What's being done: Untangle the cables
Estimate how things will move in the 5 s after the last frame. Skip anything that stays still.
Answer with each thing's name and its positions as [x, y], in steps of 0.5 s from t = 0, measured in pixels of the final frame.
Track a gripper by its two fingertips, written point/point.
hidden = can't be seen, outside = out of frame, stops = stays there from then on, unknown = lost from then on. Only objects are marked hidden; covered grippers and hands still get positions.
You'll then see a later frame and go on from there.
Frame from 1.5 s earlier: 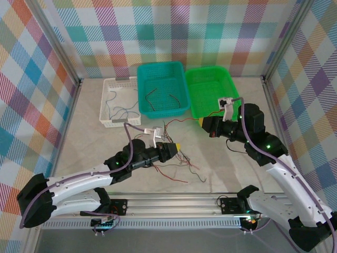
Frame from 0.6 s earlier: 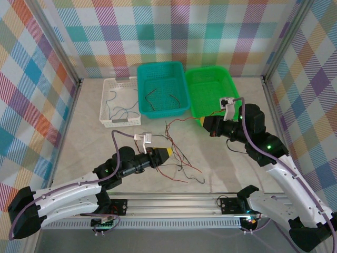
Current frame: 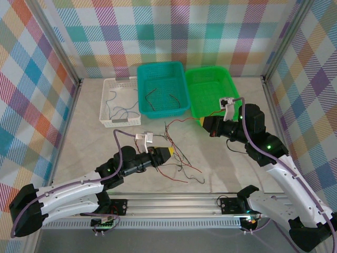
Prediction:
red cable: [184, 134] [183, 135] [182, 136] [179, 140] [177, 147] [176, 151] [176, 152] [176, 152] [177, 150] [179, 148] [198, 139]
black cable: [171, 157] [170, 157] [170, 157] [169, 157] [170, 157] [170, 157] [170, 157] [169, 158] [168, 158] [166, 159] [160, 161]
black cable: [182, 166] [182, 166] [183, 166] [181, 167] [183, 166] [183, 166] [182, 166] [181, 166] [180, 165] [178, 163] [162, 161]
robot's left gripper: [169, 149]/[173, 149] [170, 149]/[174, 150] [173, 148]/[175, 149] [172, 148]/[172, 148] [171, 148]/[171, 148] [172, 149]/[172, 149] [172, 149]/[172, 149] [170, 150]/[170, 150] [169, 150]/[169, 150] [165, 149]/[165, 149] [145, 149]/[145, 149]
robot's right gripper: [201, 119]/[201, 119] [200, 119]/[200, 119] [198, 123]/[198, 123] [196, 129]/[199, 129] [182, 141]/[186, 139] [174, 148]/[179, 146] [172, 148]/[176, 146] [170, 149]/[175, 147] [168, 151]/[171, 150] [173, 149]/[173, 149] [209, 132]/[210, 132]

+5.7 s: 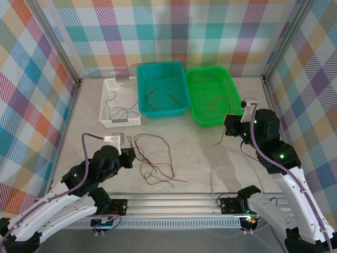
red cable: [222, 114] [194, 97] [165, 80] [165, 87] [155, 92] [155, 93] [157, 93] stops
black cable: [151, 165] [152, 165] [153, 166] [154, 165] [154, 165] [153, 164] [152, 162] [155, 160] [156, 160] [160, 160] [161, 160]
black cable: [149, 165] [152, 165] [155, 166] [156, 165] [157, 165] [156, 165] [155, 164] [160, 162] [162, 161] [167, 162] [169, 162]
robot's left gripper: [134, 149]/[134, 149] [141, 147]/[141, 147] [148, 145]/[148, 145] [151, 144]/[152, 144] [156, 144]/[156, 144] [150, 145]/[150, 145] [146, 143]/[146, 143] [158, 137]/[158, 137] [162, 137]/[162, 137] [155, 139]/[165, 137] [154, 152]/[162, 152]
robot's right gripper: [226, 115]/[226, 115] [191, 90]/[191, 90] [170, 76]/[170, 76] [165, 87]/[170, 87] [167, 76]/[175, 75] [164, 93]/[172, 92] [160, 108]/[166, 106] [167, 149]/[171, 144] [160, 151]/[163, 147] [163, 144]/[164, 143] [164, 146]/[164, 145]

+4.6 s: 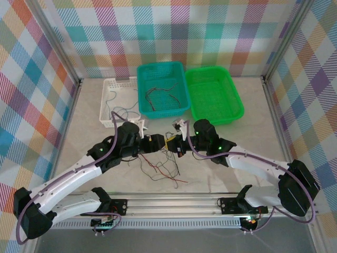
robot's left gripper: [154, 142]/[164, 140] [154, 153]/[161, 154] [158, 152]/[163, 153] [161, 153]/[162, 153] [156, 154]/[161, 156] [156, 152]/[160, 155] [161, 157]/[163, 159] [161, 157]/[161, 157] [160, 155]/[160, 155] [158, 152]/[158, 152] [156, 147]/[156, 147]
robot's right gripper: [164, 144]/[164, 143] [164, 145]/[164, 145] [160, 146]/[160, 146] [159, 148]/[159, 148] [161, 147]/[161, 147] [160, 149]/[160, 149] [158, 147]/[158, 147] [159, 148]/[161, 147] [162, 152]/[164, 151] [160, 154]/[163, 152] [160, 157]/[162, 155]

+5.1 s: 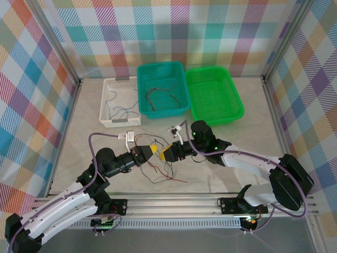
black cable: [160, 163] [160, 162] [160, 161] [182, 151] [209, 149] [211, 128] [241, 82] [221, 58] [220, 64] [220, 65] [211, 87]
black cable: [164, 161] [163, 160] [163, 158] [146, 159] [119, 168] [129, 157] [133, 160] [137, 156] [139, 156] [140, 156] [142, 156]
black cable: [154, 150] [154, 150] [154, 150] [157, 148] stops
robot's left gripper: [157, 147]/[157, 147] [157, 147]/[157, 147] [154, 150]/[154, 150] [141, 151]/[141, 151] [122, 150]/[122, 150] [122, 147]/[122, 147] [133, 146]/[133, 146] [139, 145]/[140, 145] [141, 146]/[141, 146] stops
robot's right gripper: [159, 156]/[162, 153] [157, 155]/[160, 152] [166, 146]/[166, 146] [212, 129]/[212, 129] [239, 127]/[239, 128] [248, 99]/[248, 99] [250, 55]/[251, 55] [247, 30]/[247, 30] [238, 27]/[238, 27] [235, 30]/[236, 30] [220, 71]/[221, 71]

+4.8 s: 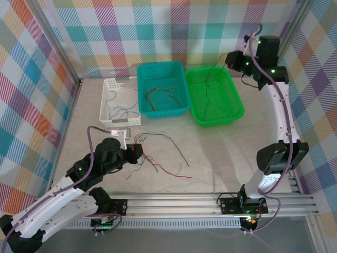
black cable: [212, 83] [209, 93] [206, 103] stops
black cable: [141, 156] [143, 155] [146, 154] [159, 135] [185, 110] [210, 99] [218, 103] [219, 110] stops
robot's left gripper: [143, 146]/[143, 146] [144, 146]/[144, 146] [147, 139]/[147, 139] [157, 116]/[157, 116] [185, 80]/[185, 80] [220, 65]/[220, 65] [227, 81]/[227, 81] [223, 94]/[223, 94] [221, 99]/[222, 99] [216, 99]/[223, 101] [211, 93]/[227, 98]
robot's right gripper: [226, 57]/[226, 57] [219, 78]/[219, 79] [213, 101]/[215, 102] [211, 111]/[220, 114] [220, 108]/[234, 112] [232, 123]/[250, 126] [237, 138]/[257, 140] [237, 144]/[256, 145] stops

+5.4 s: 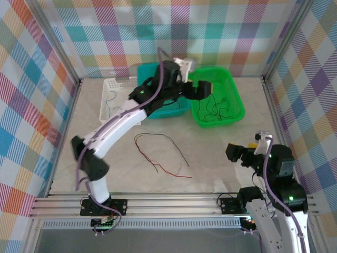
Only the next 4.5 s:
red cable: [158, 161] [158, 161] [158, 161] [158, 161] [158, 161] [162, 162] [166, 162] [159, 158] [161, 156] [165, 156]
black cable: [158, 148] [158, 148] [158, 148] [158, 148] [159, 148] [165, 141] [172, 132] [167, 122] [168, 119] [171, 119]
robot's left gripper: [192, 83]/[210, 86] [147, 126]/[166, 128] [127, 149]/[146, 148] [122, 154]/[140, 151] [121, 155]/[140, 152] [122, 155]/[140, 152] [129, 156]/[146, 153] [144, 159]/[160, 157] [151, 164]/[165, 164] [165, 162]/[179, 163]
robot's right gripper: [229, 143]/[248, 144] [204, 145]/[221, 144] [187, 149]/[202, 147] [177, 154]/[188, 150] [179, 154]/[184, 152] [179, 148]/[179, 148] [184, 115]/[185, 115] [183, 104]/[184, 104] stops

